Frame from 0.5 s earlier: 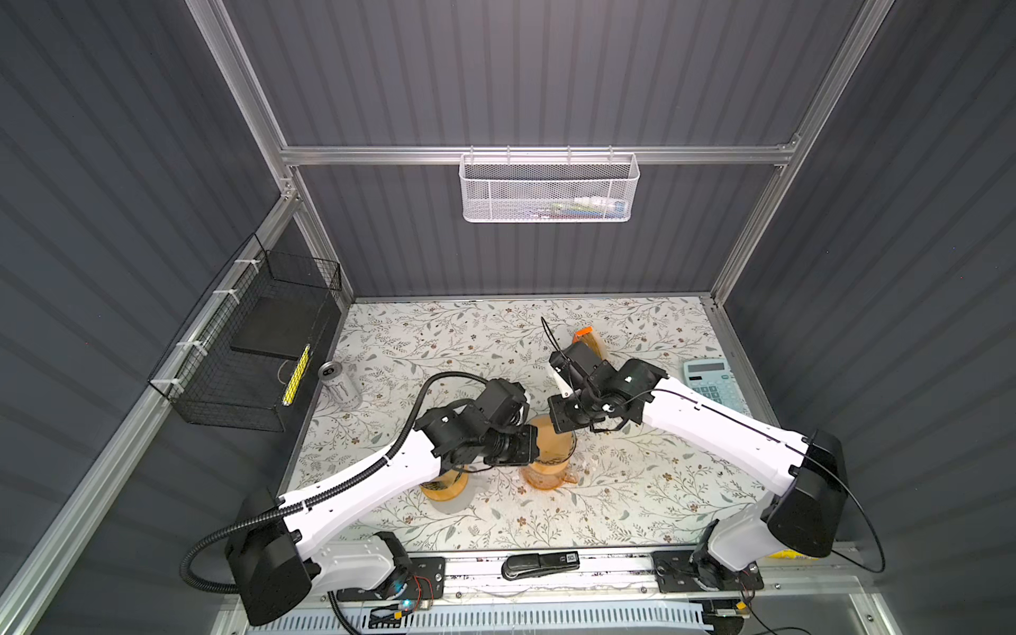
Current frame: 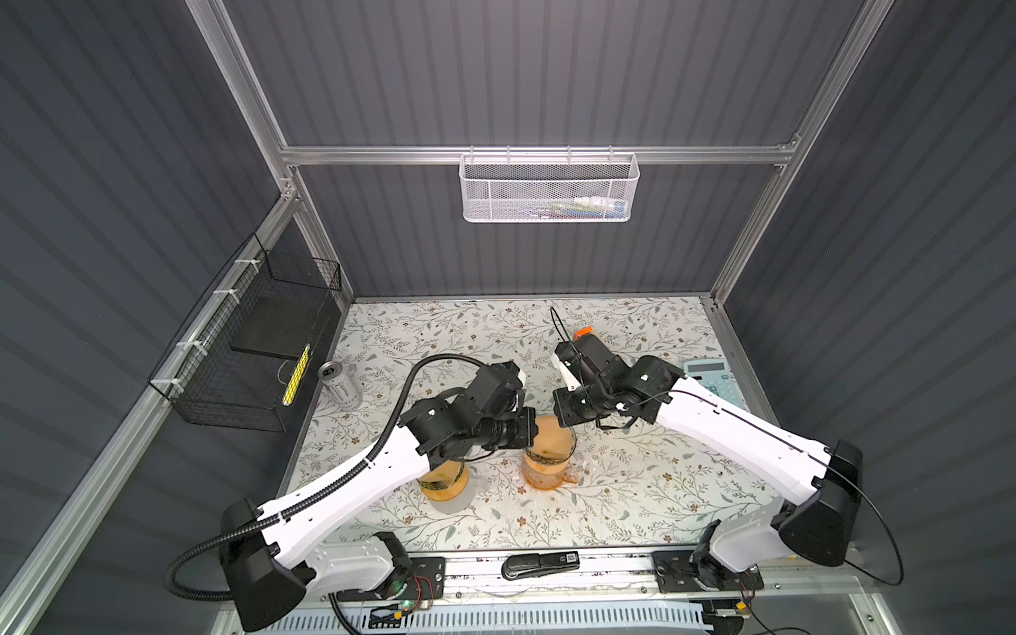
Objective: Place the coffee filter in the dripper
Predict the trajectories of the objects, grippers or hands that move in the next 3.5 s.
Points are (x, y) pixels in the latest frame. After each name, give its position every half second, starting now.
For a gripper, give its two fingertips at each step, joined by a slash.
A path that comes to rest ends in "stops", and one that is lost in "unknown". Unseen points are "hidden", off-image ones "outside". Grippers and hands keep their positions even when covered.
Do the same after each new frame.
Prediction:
robot's left gripper: (537, 432)/(538, 432) (471, 394)/(517, 389) (392, 353)/(441, 344) (364, 375)/(406, 359) (356, 388)/(395, 373) (373, 389)/(410, 378) (386, 380)/(421, 373) (391, 393)/(427, 388)
robot's right gripper: (555, 411)/(558, 411) (579, 388)/(599, 386) (636, 373)/(676, 380) (657, 370)/(695, 381) (668, 377)/(707, 390) (665, 380)/(704, 386) (662, 376)/(700, 380) (660, 376)/(698, 380)

